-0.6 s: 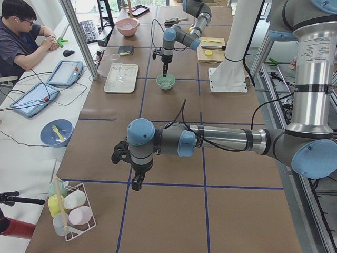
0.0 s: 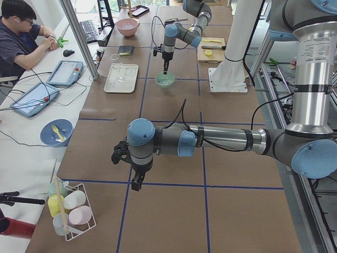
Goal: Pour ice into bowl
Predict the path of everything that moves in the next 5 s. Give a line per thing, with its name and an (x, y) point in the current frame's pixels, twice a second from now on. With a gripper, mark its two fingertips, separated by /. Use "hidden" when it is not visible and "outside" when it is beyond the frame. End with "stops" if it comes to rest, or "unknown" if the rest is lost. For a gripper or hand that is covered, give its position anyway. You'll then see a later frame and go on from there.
light green bowl: (165, 80) (165, 65) (165, 50) (165, 38) (168, 38) (170, 38) stops
robot's left gripper: (139, 187)/(147, 168) (140, 186)/(148, 167) (143, 184)/(150, 165) (143, 184)/(150, 165) (143, 184)/(150, 165) (144, 185)/(151, 166) stops
robot's right gripper: (164, 75)/(164, 75) (161, 59)/(161, 59) (158, 40)/(158, 40) (164, 34)/(164, 34) (168, 33)/(168, 33) (169, 35)/(168, 34) (167, 31)/(166, 29) (166, 18)/(163, 14) (167, 7)/(165, 2) (173, 5)/(172, 0) (173, 4)/outside

